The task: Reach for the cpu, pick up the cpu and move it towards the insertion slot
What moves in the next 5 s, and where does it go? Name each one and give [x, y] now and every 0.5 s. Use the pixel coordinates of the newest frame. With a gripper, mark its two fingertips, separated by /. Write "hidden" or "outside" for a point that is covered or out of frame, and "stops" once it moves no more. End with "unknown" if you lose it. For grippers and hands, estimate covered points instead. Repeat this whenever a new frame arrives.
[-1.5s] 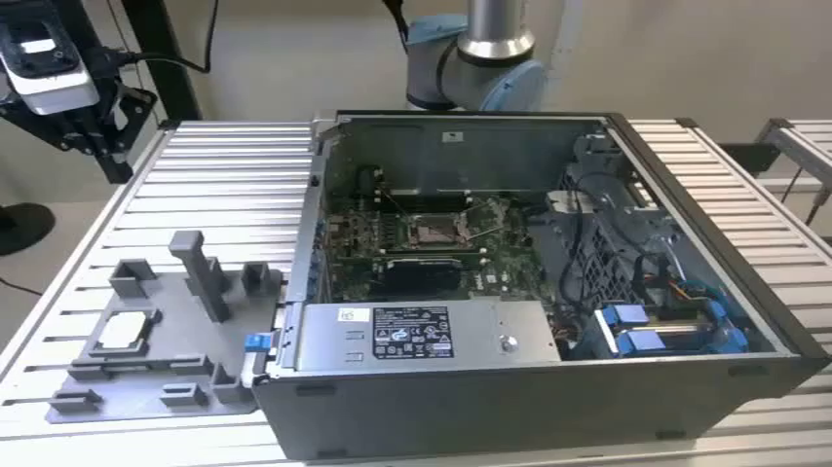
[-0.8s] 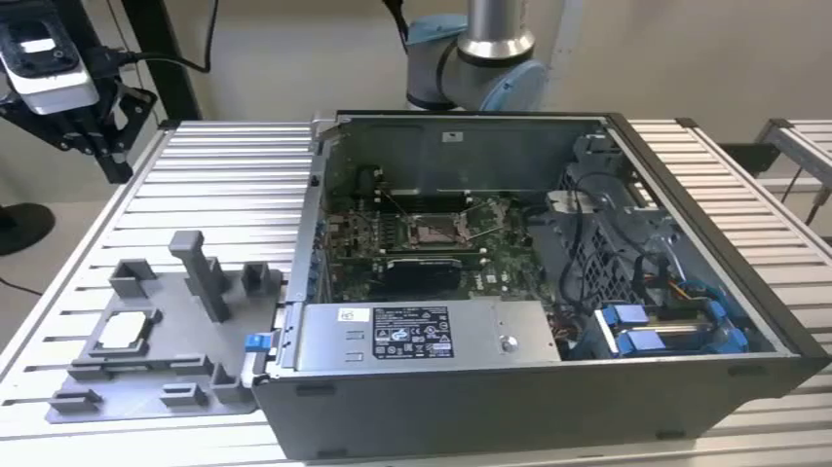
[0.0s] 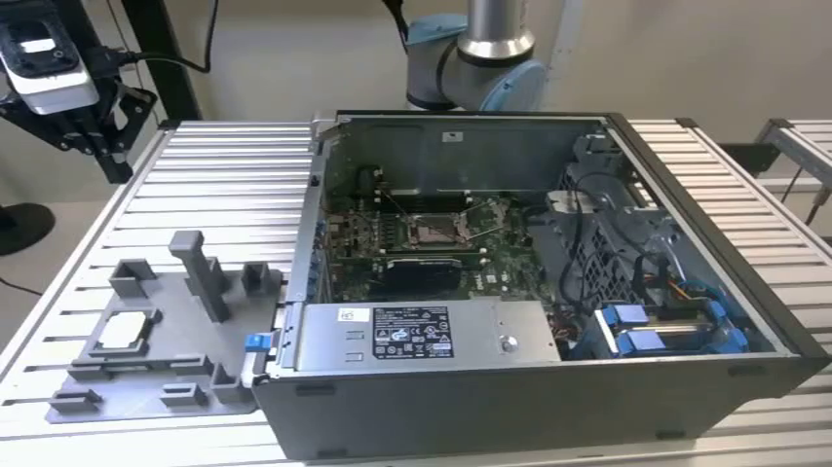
gripper: [119, 175]/[119, 175] [118, 175]/[118, 175] [113, 176]/[113, 176] [106, 184]/[106, 184] [98, 193]/[98, 193] [86, 197]/[86, 197] [76, 202]/[76, 202] [73, 203]/[73, 203] [71, 204]/[71, 204] [71, 204]/[71, 204] [111, 193]/[14, 195]

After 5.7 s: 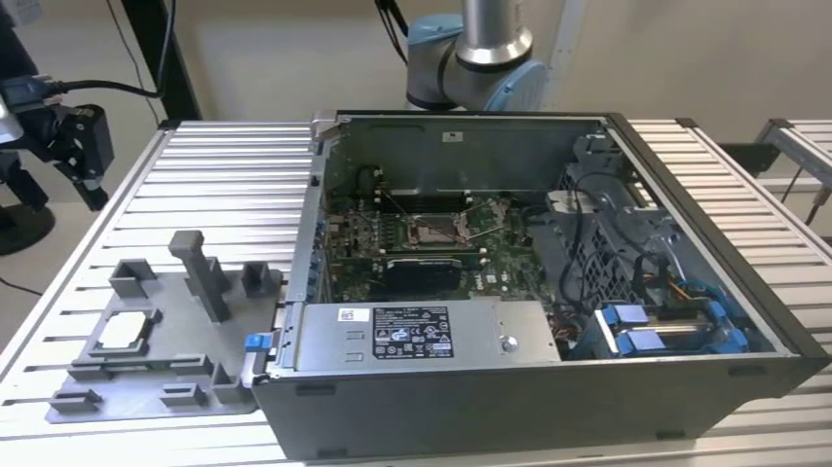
gripper: [110, 194]/[12, 196] [111, 196]/[14, 197] [112, 198]/[16, 199] [114, 200]/[17, 202] [115, 202]/[19, 204] [116, 204]/[21, 206] [117, 207]/[22, 209] [118, 209]/[24, 212] stops

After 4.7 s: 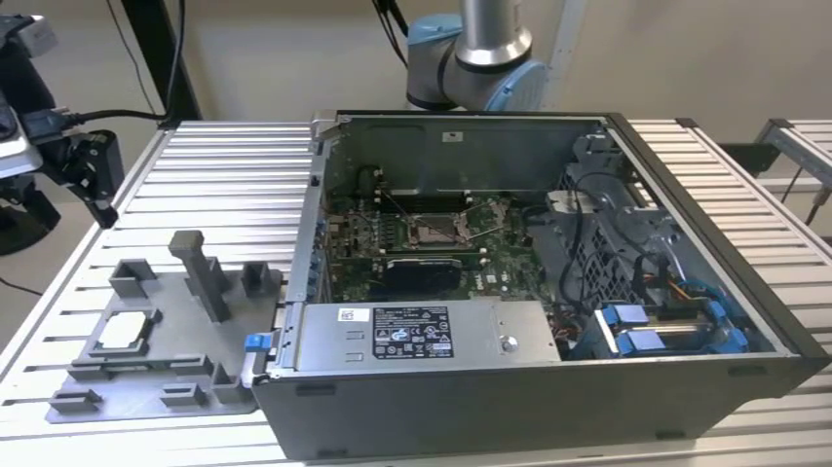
gripper: [119, 212]/[26, 214] [120, 214]/[27, 216] [121, 217]/[29, 219] [122, 220]/[30, 222] [122, 222]/[31, 225] [123, 225]/[32, 227] [123, 227]/[32, 229] [123, 229]/[33, 231] stops

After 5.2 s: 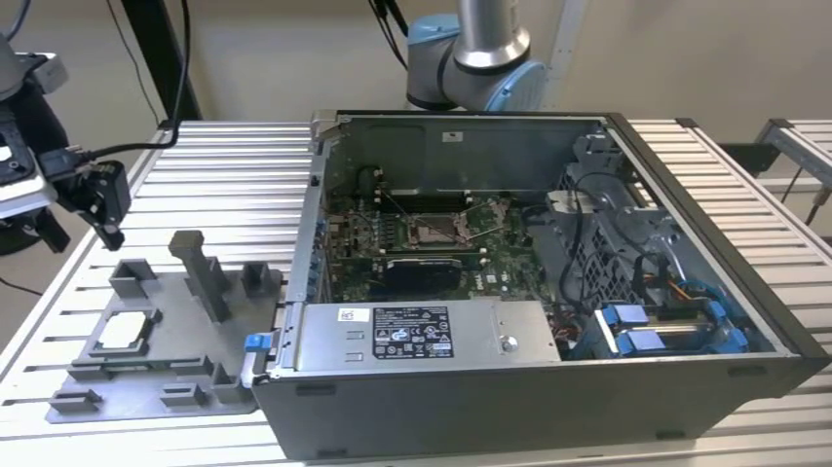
gripper: [125, 235]/[36, 237] [126, 237]/[37, 239] [126, 238]/[38, 241] [127, 240]/[39, 243] [128, 242]/[40, 244] [128, 244]/[41, 246] [129, 246]/[43, 248] [130, 247]/[44, 250] [131, 249]/[45, 252] stops

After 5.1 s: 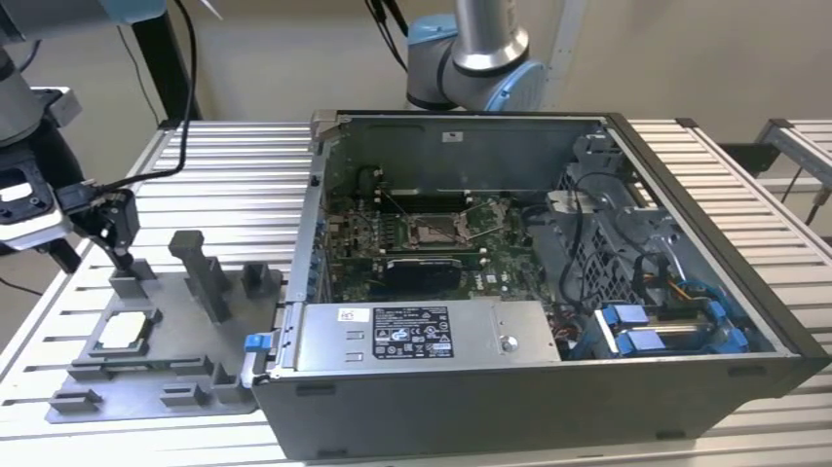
gripper: [133, 256]/[48, 259] [134, 259]/[49, 262] [134, 262]/[51, 265] [135, 264]/[52, 267] [136, 266]/[53, 269] [137, 268]/[54, 271] [138, 269]/[55, 273] [139, 271]/[57, 274] [140, 274]/[58, 277] [141, 277]/[60, 280] [142, 283]/[62, 287]

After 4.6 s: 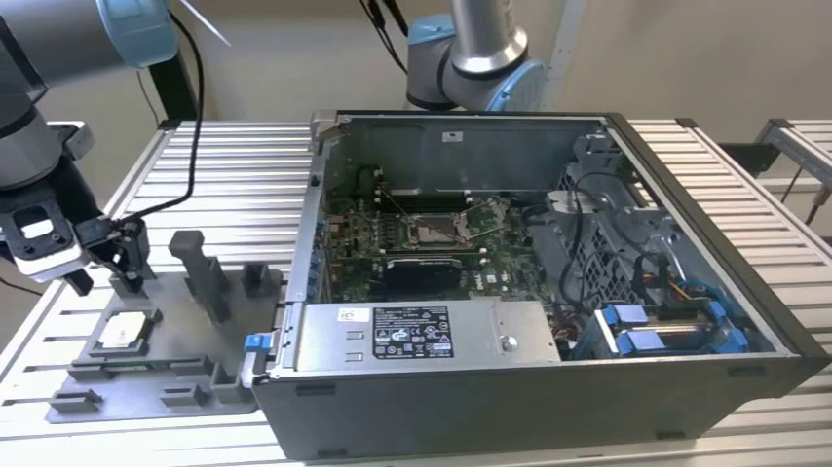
gripper: [142, 278]/[61, 281] [143, 285]/[62, 288] [143, 288]/[63, 292] [144, 294]/[64, 297] [144, 300]/[64, 303] [145, 303]/[65, 307] [146, 305]/[67, 309] [147, 307]/[68, 311] [148, 310]/[70, 313] [149, 313]/[71, 317] [150, 316]/[73, 320]

